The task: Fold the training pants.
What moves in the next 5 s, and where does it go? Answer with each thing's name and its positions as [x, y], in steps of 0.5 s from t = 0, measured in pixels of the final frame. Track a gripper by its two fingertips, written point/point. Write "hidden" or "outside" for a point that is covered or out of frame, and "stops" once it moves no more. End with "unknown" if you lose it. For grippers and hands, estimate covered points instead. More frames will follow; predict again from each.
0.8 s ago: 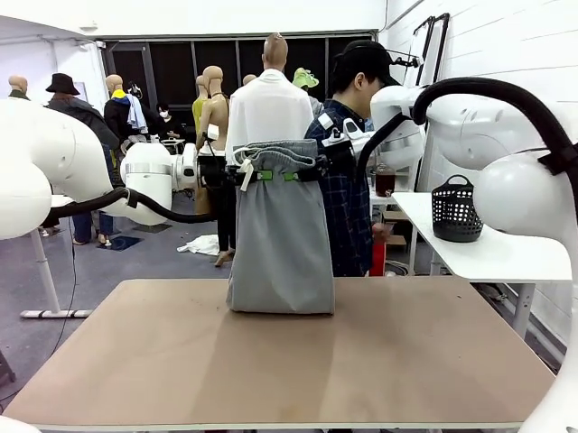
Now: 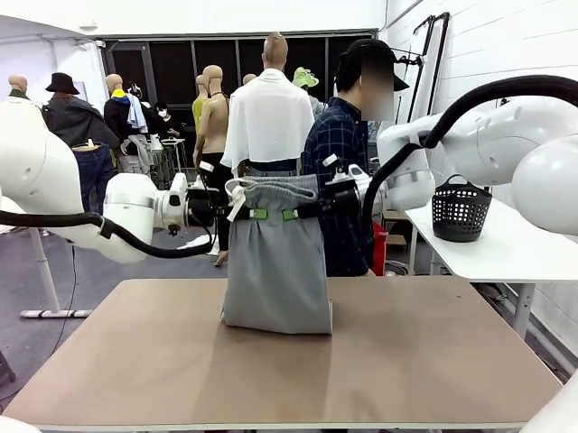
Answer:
gray training pants: [277, 260] [277, 275] [277, 275] [276, 290] [276, 303] [276, 310] [276, 311] [277, 312] [278, 316] [277, 319] [276, 322]
robot's left gripper: [267, 216]/[267, 215] [268, 238]/[268, 239] [268, 239]/[269, 240] [265, 256]/[265, 257] [270, 270]/[270, 272] [272, 277]/[272, 279] [273, 277]/[273, 279] [277, 279]/[276, 281] [278, 283]/[277, 285] [274, 289]/[274, 292] [274, 295]/[273, 298]
robot's right gripper: [283, 217]/[283, 217] [284, 239]/[284, 239] [283, 240]/[283, 240] [281, 257]/[281, 257] [285, 271]/[284, 270] [287, 277]/[286, 275] [286, 277]/[285, 275] [288, 281]/[287, 279] [290, 287]/[289, 285] [287, 294]/[287, 291] [287, 300]/[287, 297]

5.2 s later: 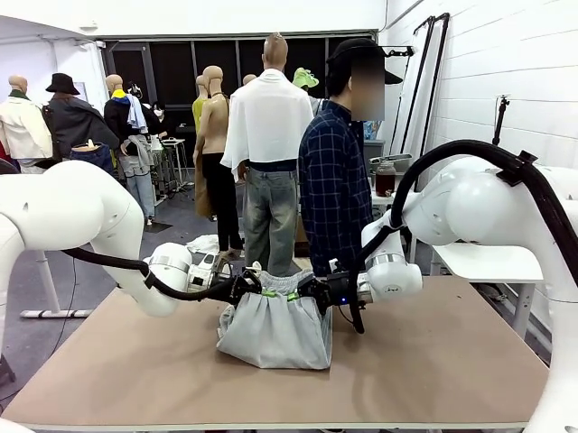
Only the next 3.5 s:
robot's left gripper: [274, 297]/[274, 300] [275, 302]/[274, 304] [277, 299]/[276, 301] [276, 299]/[275, 302] [258, 287]/[253, 304] [239, 270]/[232, 298] [235, 262]/[228, 290] [236, 263]/[229, 291]
robot's right gripper: [288, 302]/[287, 299] [289, 305]/[288, 302] [290, 303]/[289, 300] [293, 304]/[292, 300] [314, 307]/[306, 290] [335, 306]/[322, 283] [341, 296]/[327, 274] [341, 296]/[328, 273]

